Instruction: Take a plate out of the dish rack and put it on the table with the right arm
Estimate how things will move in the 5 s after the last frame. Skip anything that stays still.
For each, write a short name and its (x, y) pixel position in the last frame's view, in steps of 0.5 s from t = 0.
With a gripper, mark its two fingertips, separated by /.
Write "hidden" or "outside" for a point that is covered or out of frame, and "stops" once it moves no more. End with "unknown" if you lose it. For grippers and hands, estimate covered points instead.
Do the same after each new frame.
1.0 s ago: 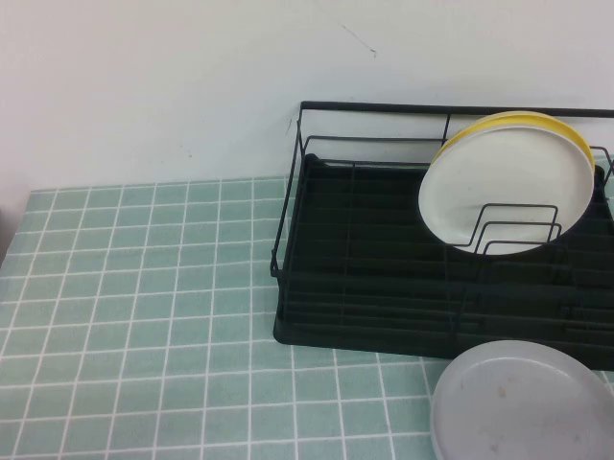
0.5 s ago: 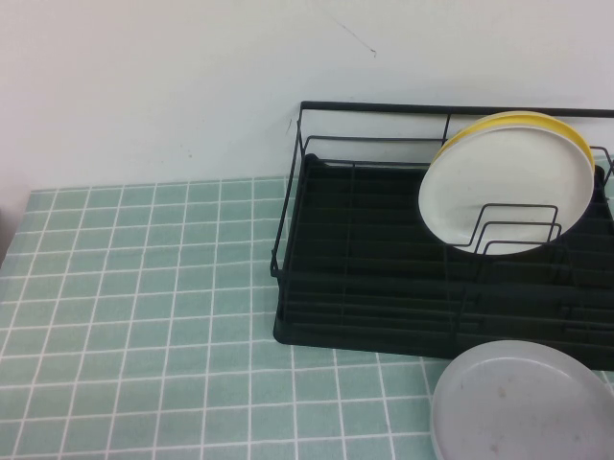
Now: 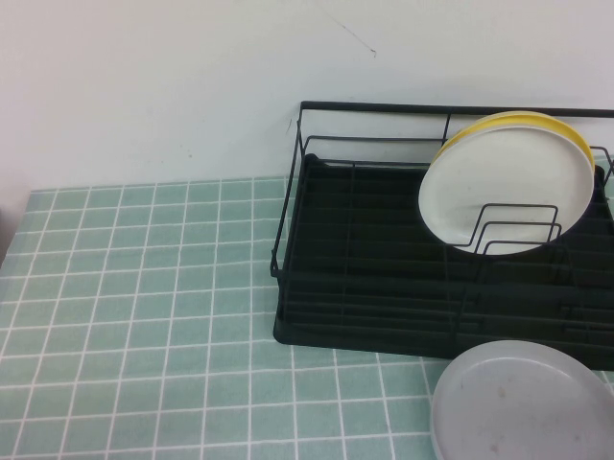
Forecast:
white plate: (507, 190) (507, 190) (507, 190) (507, 190) (507, 190) (507, 190) (507, 190) (505, 190) (503, 185) (527, 156) (588, 191)
right gripper: outside outside outside outside (598, 146)/(612, 127) (569, 149)/(583, 124) (541, 151)/(554, 120) (533, 154)/(545, 131) (537, 139)/(544, 128) (555, 96)/(561, 89) outside

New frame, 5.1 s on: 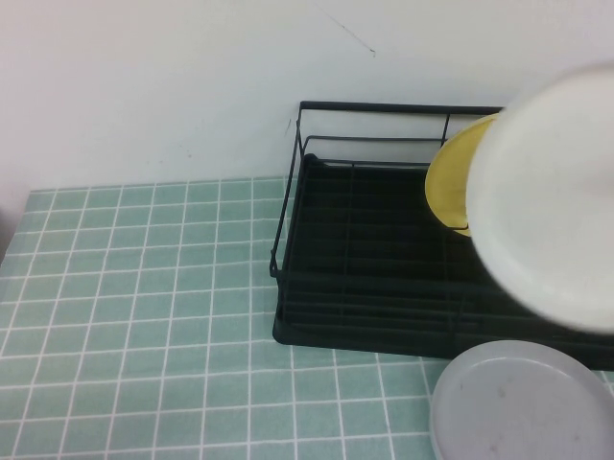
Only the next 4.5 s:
white plate: (601, 198) (559, 333) (534, 392) (521, 397) (522, 407) (520, 416) stops
right gripper: outside outside (606, 379)/(609, 388) (591, 384)/(594, 395) (590, 390)/(594, 405) outside outside outside outside outside

